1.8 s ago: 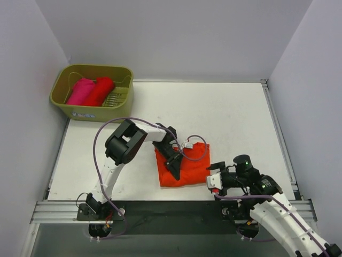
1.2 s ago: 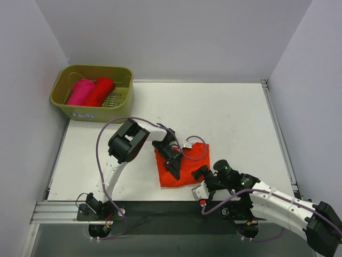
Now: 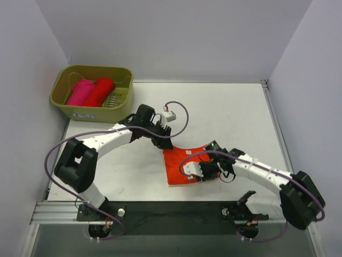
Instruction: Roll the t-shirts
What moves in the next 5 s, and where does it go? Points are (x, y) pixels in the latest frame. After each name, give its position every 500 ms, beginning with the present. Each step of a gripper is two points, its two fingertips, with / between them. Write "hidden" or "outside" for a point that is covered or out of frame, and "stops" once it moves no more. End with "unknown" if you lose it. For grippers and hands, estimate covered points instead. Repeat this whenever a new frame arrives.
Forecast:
orange t-shirt: (191, 165) (194, 162) (196, 160) (197, 160) (199, 160) (199, 160) (194, 160) stops
robot's left gripper: (171, 145)/(174, 148) (169, 148)/(173, 157) (184, 163)/(184, 174) (187, 166)/(187, 177) (186, 156)/(186, 174) (184, 162)/(184, 168) (181, 163)/(181, 165) (180, 165)/(179, 166) (180, 165)/(180, 166) (182, 167)/(182, 168) (181, 169)/(181, 169)
robot's right gripper: (200, 178)/(200, 176) (201, 174)/(201, 172) (202, 170)/(202, 170) (202, 170)/(202, 169) (202, 170)/(202, 169) (202, 170)/(202, 169) (200, 167)/(200, 167) (200, 166)/(201, 165) (223, 141)/(233, 133) (204, 177)/(204, 158) (202, 177)/(199, 161)

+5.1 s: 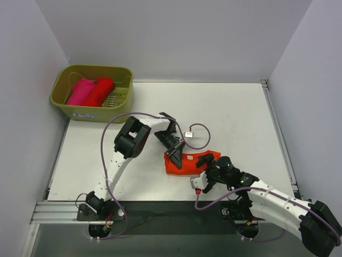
orange t-shirt: (192, 163) (191, 162) (194, 163) (195, 162) (196, 161) (197, 160) (196, 163) (194, 172) (192, 175) stops
robot's left gripper: (181, 169)/(181, 169) (182, 168)/(182, 168) (171, 140)/(177, 150) (153, 122)/(165, 136) (179, 153)/(179, 171) (186, 153)/(184, 167) (188, 155)/(186, 161) (185, 168)/(183, 172) (183, 173)/(182, 174) (180, 175)/(181, 176) (180, 176)/(181, 176)
robot's right gripper: (202, 175)/(198, 160) (200, 169)/(199, 165) (203, 170)/(202, 167) (202, 167)/(201, 166) (202, 166)/(201, 165) (201, 163)/(201, 163) (200, 162)/(201, 162) (221, 141)/(225, 137) (208, 159)/(214, 139) (210, 187)/(207, 166) (204, 189)/(199, 170)

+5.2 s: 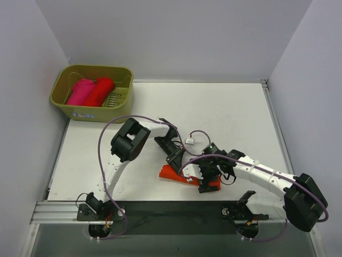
orange t-shirt: (190, 177) (187, 176) (185, 175) (184, 175) (184, 175) (185, 174) (186, 174) (188, 173) (185, 162) (158, 120) (113, 50)
robot's left gripper: (180, 175)/(181, 175) (172, 165)/(175, 171) (160, 139)/(167, 149) (174, 157)/(177, 172) (181, 159)/(184, 177) (182, 163)/(184, 180) (186, 162)/(187, 177) (187, 164)/(187, 167) (187, 166)/(186, 171) (156, 99)/(159, 105) (100, 44)/(105, 48)
robot's right gripper: (203, 190)/(198, 172) (198, 181)/(196, 173) (197, 179)/(195, 171) (196, 177)/(194, 168) (196, 177)/(194, 168) (196, 177)/(195, 168) (196, 177)/(195, 168) (211, 179)/(212, 161) (226, 139)/(242, 129) (233, 134)/(250, 128) (230, 138)/(247, 133)

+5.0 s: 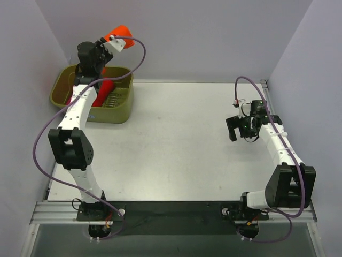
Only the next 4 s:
orange t-shirt: (111, 48) (112, 66) (112, 84) (113, 93) (115, 95) stops
robot's left gripper: (100, 44)/(105, 48) (94, 74)/(99, 77) (98, 89)/(102, 92) (101, 92)/(104, 95) (103, 95)/(114, 105) (101, 77)/(117, 85) (114, 88)/(114, 88) (127, 94)/(127, 94) (121, 89)/(121, 89)
robot's right gripper: (230, 138)/(247, 133) (231, 136)/(248, 132) (230, 138)/(246, 134) (230, 136)/(246, 132) (230, 134)/(246, 130) (230, 131)/(246, 127) (229, 126)/(245, 123) stops

